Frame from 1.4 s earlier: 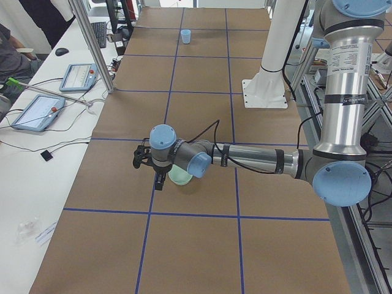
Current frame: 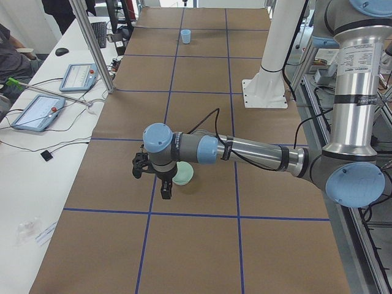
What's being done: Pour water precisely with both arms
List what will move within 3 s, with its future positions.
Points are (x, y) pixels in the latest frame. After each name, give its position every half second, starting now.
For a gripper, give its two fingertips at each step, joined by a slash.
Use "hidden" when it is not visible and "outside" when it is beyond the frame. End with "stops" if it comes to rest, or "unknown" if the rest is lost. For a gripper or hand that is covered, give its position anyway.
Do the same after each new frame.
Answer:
robot's left gripper: (168, 195)/(171, 174) (168, 191)/(171, 170) (170, 188)/(173, 167) (170, 185)/(173, 165) stops

